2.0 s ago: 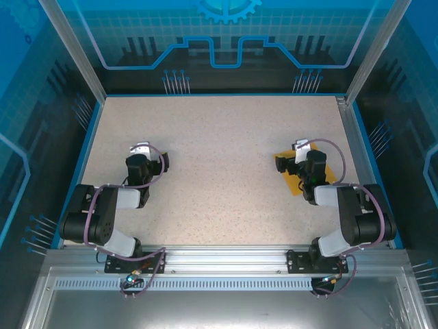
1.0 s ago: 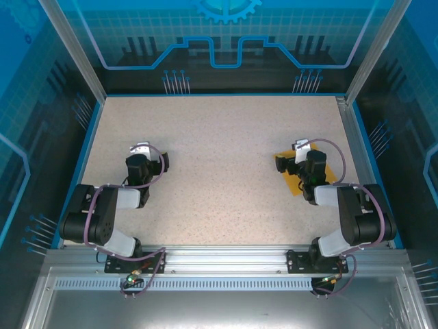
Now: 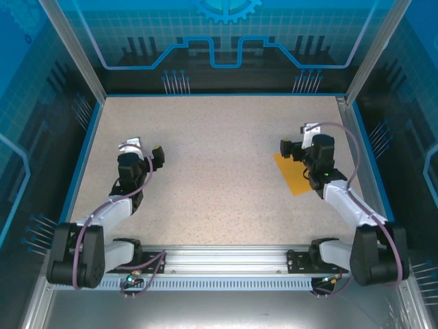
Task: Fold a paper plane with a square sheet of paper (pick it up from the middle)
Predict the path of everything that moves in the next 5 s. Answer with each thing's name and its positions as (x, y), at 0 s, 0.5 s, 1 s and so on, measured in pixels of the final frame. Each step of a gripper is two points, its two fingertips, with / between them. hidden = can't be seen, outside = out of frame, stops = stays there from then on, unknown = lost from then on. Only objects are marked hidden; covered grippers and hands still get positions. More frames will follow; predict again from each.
orange square paper sheet: (305, 169) (305, 169) (304, 169) (303, 169) (296, 170) (285, 170) (274, 171) (263, 173) (253, 176) (247, 178) (246, 178)
robot's left gripper: (132, 152)/(156, 148) (144, 156)/(163, 145) (180, 160)/(196, 152) (186, 163)/(202, 156) (187, 164)/(203, 157) (196, 168)/(212, 163) (198, 169)/(215, 163) (196, 166)/(213, 161) (197, 165)/(213, 160) (197, 166)/(214, 161) (197, 171)/(214, 165)
robot's right gripper: (286, 141)/(310, 139) (281, 154)/(302, 162) (275, 156)/(294, 165) (276, 168)/(294, 178) (257, 166)/(274, 178) (258, 157)/(276, 165) (252, 168)/(271, 173) (228, 178)/(248, 182) (243, 178)/(262, 179) (235, 176)/(257, 176) (235, 172)/(258, 170)

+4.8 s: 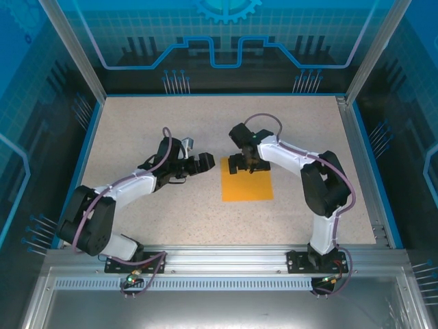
robot's right gripper: (236, 171)/(259, 168) (233, 177)/(256, 175) (233, 179)/(255, 178) (234, 179)/(255, 178) (234, 179)/(257, 177) (234, 180)/(256, 179) (236, 180)/(255, 179) (234, 179)/(256, 178) (233, 177)/(255, 176) (234, 177)/(252, 176) (237, 176)/(251, 176)

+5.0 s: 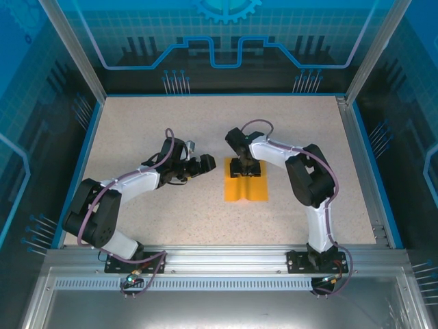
orange square paper sheet: (246, 178) (248, 178) (243, 175) stops
robot's left gripper: (197, 173)/(214, 166) (196, 173)/(213, 166) (201, 164)/(214, 154) (211, 172)/(223, 163) (224, 171)/(234, 164) (230, 172)/(237, 167) (232, 173)/(236, 170) (235, 169)/(235, 169) (235, 171)/(235, 171) (235, 171)/(235, 171) (224, 171)/(233, 167)
robot's right gripper: (237, 176)/(251, 176) (241, 175)/(248, 176) (226, 166)/(233, 169) (239, 166)/(249, 173) (241, 169)/(252, 176) (245, 170)/(255, 178) (245, 169)/(255, 177) (247, 163)/(262, 174) (249, 172)/(260, 179) stops

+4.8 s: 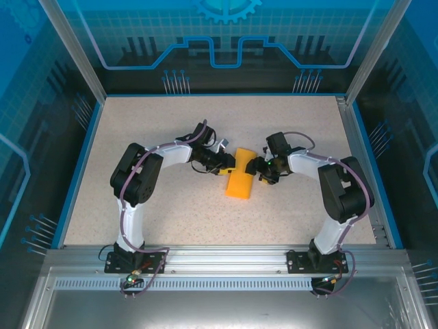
robot's left gripper: (231, 172)/(236, 169) (213, 162)/(222, 158) (208, 162)/(217, 158) (208, 162)/(217, 158) (213, 162)/(218, 159) (229, 165)/(229, 165) (235, 172)/(235, 172) (233, 174)/(233, 174) stops
robot's right gripper: (248, 173)/(260, 179) (247, 174)/(260, 179) (246, 175)/(260, 179) (245, 175)/(260, 180) (246, 175)/(260, 180) (246, 175)/(260, 180) (246, 176)/(260, 180) (246, 176)/(260, 180) (245, 171)/(260, 176) (244, 167)/(244, 167) (247, 172)/(247, 172)

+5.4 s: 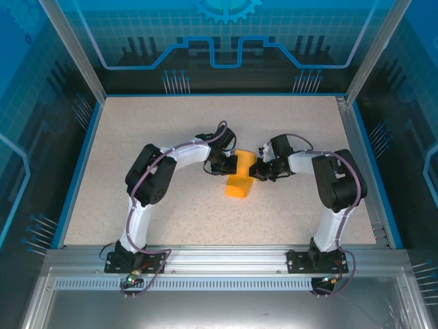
robot's right gripper: (249, 176)/(249, 176) (248, 177)/(248, 177) (248, 181)/(248, 181) (247, 179)/(247, 179) (246, 185)/(246, 185) (245, 183)/(245, 183) (244, 189)/(244, 189) (242, 190)/(242, 190) (242, 195)/(242, 195) (242, 198)/(242, 198) (243, 201)/(243, 201)

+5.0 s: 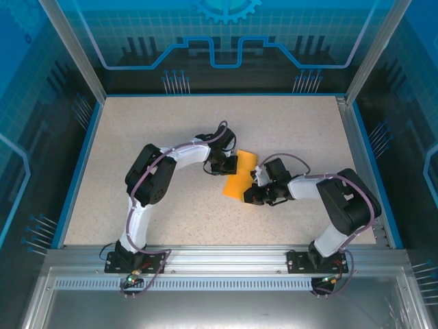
robot's right gripper: (243, 201)/(243, 201) (247, 189)/(247, 189) (247, 185)/(247, 185) (251, 176)/(251, 176) (251, 176)/(251, 176) (252, 166)/(252, 166) (253, 168)/(253, 168) (256, 165)/(256, 165) (256, 157)/(256, 157) (257, 160)/(257, 160) (258, 156)/(258, 156)

